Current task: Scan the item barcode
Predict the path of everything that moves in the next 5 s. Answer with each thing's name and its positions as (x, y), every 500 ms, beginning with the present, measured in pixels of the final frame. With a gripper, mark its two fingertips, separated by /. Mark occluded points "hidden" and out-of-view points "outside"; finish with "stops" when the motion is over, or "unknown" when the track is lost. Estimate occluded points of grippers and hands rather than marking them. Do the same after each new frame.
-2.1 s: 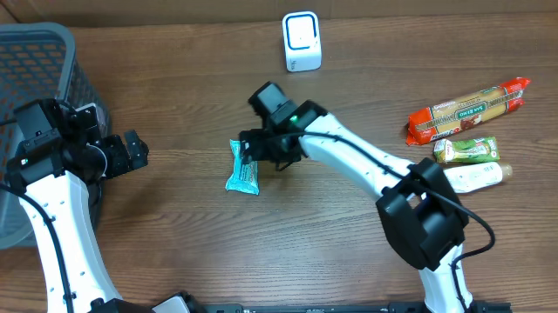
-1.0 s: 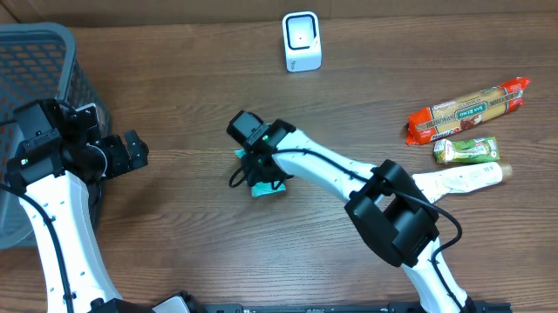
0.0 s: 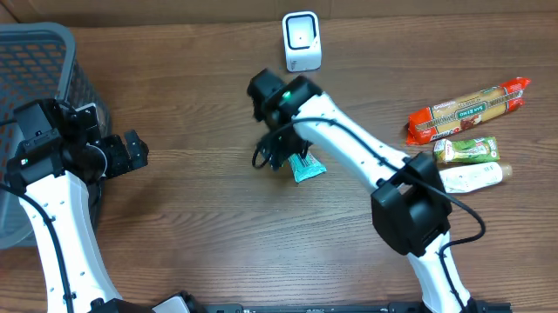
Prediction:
teal packet: (300, 156) (299, 155) (297, 153) (304, 152) (318, 154) (337, 143) (339, 143) (338, 142) (334, 142) (312, 163) (312, 163)
robot's right gripper: (278, 160)/(304, 142) (293, 166)/(310, 150) (308, 158)/(310, 156) (305, 142)/(307, 142) (314, 161)/(321, 160) (335, 159)/(352, 156) (333, 141)/(371, 134) (342, 143)/(360, 139) (341, 143)/(342, 143) (317, 164)/(333, 158) (322, 159)/(345, 153)

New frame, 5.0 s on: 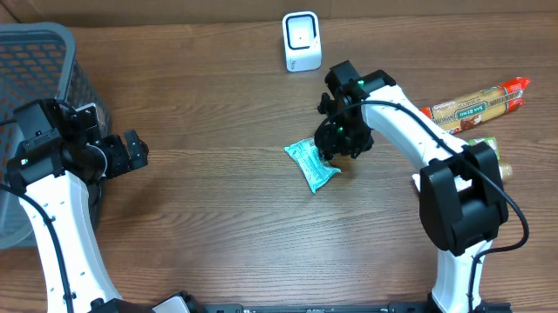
robot's right gripper: (322, 159)/(345, 153) (315, 169)/(342, 159) (313, 162)/(339, 153) (290, 197)/(314, 180) (299, 198)/(324, 178) (325, 169)/(352, 156) (321, 142)/(344, 125) (325, 147)/(343, 131) (328, 142)/(346, 128) (325, 143)/(343, 128) (325, 152)/(342, 139)

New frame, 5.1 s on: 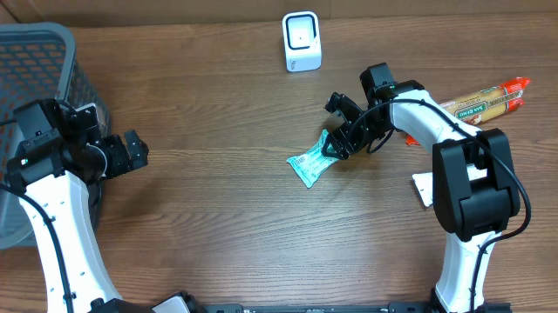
teal packet: (317, 159) (317, 159) (315, 158) (316, 144) (328, 113) (339, 98) (336, 60) (326, 21) (318, 23) stops
robot's right gripper: (325, 155)/(342, 142) (321, 156)/(338, 145) (322, 153)/(326, 151) (329, 158)/(330, 158) (347, 95)/(347, 95) (357, 94)/(357, 94) (363, 60)/(363, 60) (333, 26)/(333, 26) (325, 27)/(325, 27) (317, 24)/(317, 24) (319, 24)/(319, 24)

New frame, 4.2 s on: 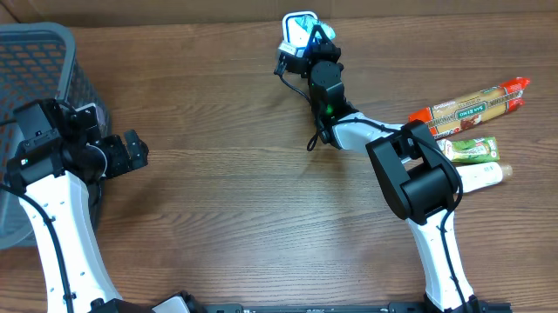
teal packet: (314, 30) (316, 28) (318, 26) (349, 49) (401, 88) (452, 127) (453, 137) stops
robot's right gripper: (319, 30)/(319, 30) (317, 25)/(317, 25) (321, 24)/(321, 24) (342, 11)/(342, 11) (378, 88)/(378, 88) (472, 133)/(472, 133) (459, 130)/(484, 151) (444, 119)/(479, 141) (433, 140)/(484, 142) (432, 156)/(483, 156) (447, 141)/(504, 139)

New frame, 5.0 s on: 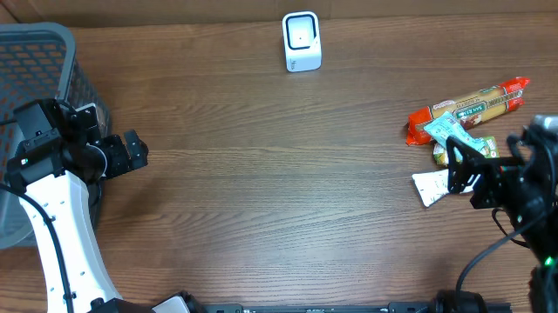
robot's left gripper: (102, 166)/(144, 149) (102, 166)/(144, 149) (102, 166)/(144, 149) (102, 166)/(144, 149) (102, 166)/(144, 149) (102, 166)/(144, 149) (100, 164)/(143, 147) (109, 134)/(157, 134) (141, 175)/(189, 178) (143, 190)/(189, 186) (152, 186)/(199, 186)
robot's right gripper: (447, 141)/(504, 139) (432, 150)/(490, 138) (419, 174)/(473, 160) (409, 177)/(457, 166) (405, 181)/(451, 171) stops

